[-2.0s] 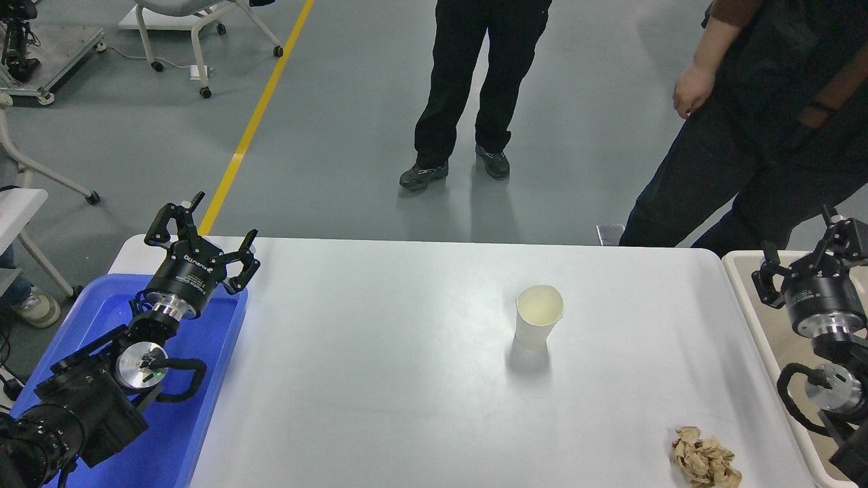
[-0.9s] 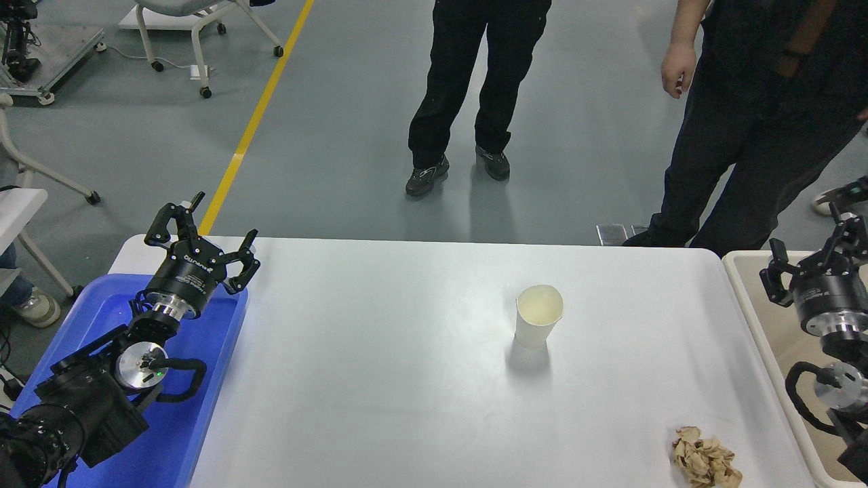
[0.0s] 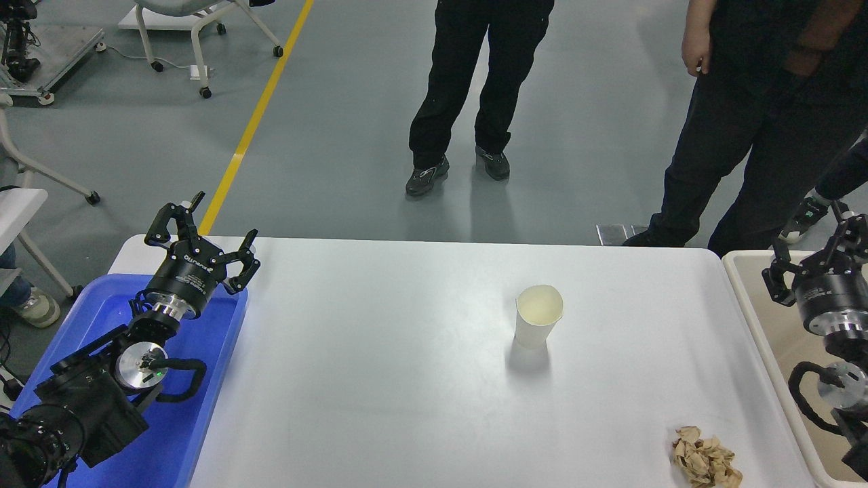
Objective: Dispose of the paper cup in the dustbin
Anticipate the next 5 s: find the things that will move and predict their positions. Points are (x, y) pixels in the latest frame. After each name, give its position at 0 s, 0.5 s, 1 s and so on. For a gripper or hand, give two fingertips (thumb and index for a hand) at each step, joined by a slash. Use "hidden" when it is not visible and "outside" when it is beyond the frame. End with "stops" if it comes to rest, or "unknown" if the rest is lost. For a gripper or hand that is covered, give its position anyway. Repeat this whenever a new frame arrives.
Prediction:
right gripper: (779, 240)/(835, 203) (768, 248)/(819, 209) (770, 239)/(815, 199) (749, 211)/(754, 169) (669, 199)/(662, 179) (591, 225)/(584, 220) (553, 271)/(544, 264) (547, 298)/(538, 289) (551, 312)/(541, 301) (555, 313)/(545, 300) (559, 312)/(552, 298)
human hand on the left: (705, 70)/(696, 76) (724, 61)/(716, 64) (767, 56)/(756, 60) (781, 82)/(767, 87) (797, 96)/(783, 102) (806, 97)/(791, 103) (806, 93)/(791, 99) stops

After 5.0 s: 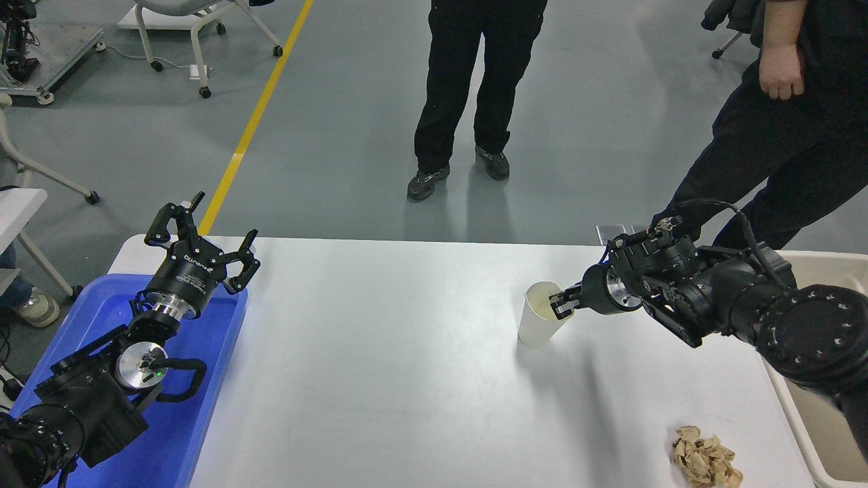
white paper cup: (541, 313) (544, 304) (568, 245) (602, 187) (666, 154) (817, 166) hidden hidden (863, 346) (848, 355) (839, 356)
right gripper: (559, 312)/(552, 298) (559, 301)/(552, 289) (589, 239)/(581, 233) (628, 180)/(619, 177) (697, 153)/(687, 148) outside outside outside outside (850, 354)/(859, 346) (839, 355)/(851, 346)

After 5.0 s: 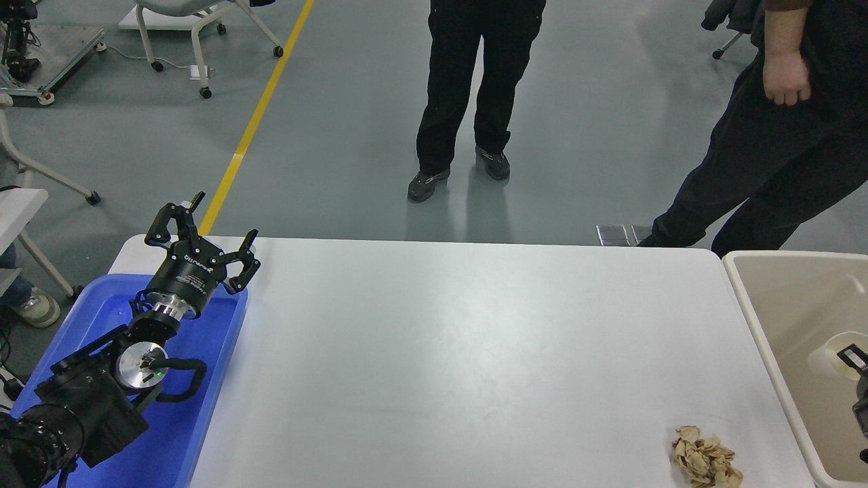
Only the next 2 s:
white paper cup: (838, 357) (800, 390) hidden hidden hidden
right gripper: (838, 355)/(850, 346) (842, 344)/(857, 336) outside outside (810, 133)/(825, 95)

